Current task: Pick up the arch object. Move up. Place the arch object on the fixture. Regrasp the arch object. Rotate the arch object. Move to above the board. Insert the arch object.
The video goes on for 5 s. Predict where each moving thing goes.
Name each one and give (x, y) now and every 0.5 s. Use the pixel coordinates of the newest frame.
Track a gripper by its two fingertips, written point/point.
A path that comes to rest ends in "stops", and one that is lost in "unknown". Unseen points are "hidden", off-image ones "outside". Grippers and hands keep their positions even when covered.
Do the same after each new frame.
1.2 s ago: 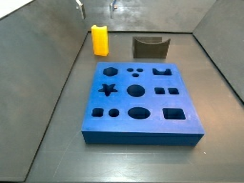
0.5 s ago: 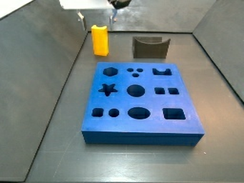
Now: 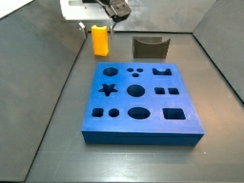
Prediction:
yellow arch block: (100, 40) (99, 38) (98, 26) (96, 13) (95, 6) hidden hidden hidden hidden hidden hidden
gripper: (111, 38)/(89, 39) (105, 38)/(95, 38) (104, 26)/(93, 26) (102, 12)/(91, 12) outside outside outside outside outside outside outside

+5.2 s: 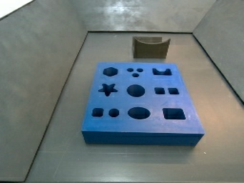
yellow arch block: hidden (130, 0) (137, 0) (145, 2) (152, 9) (160, 20) (166, 30) (172, 40) (174, 50) (170, 55) (167, 57)
gripper: outside outside outside outside (163, 6)/(145, 6) (170, 19)/(153, 20) (176, 30)/(159, 31) (181, 41)/(166, 41) (183, 54)/(168, 54) (178, 59)/(163, 60) (176, 59)/(161, 60)

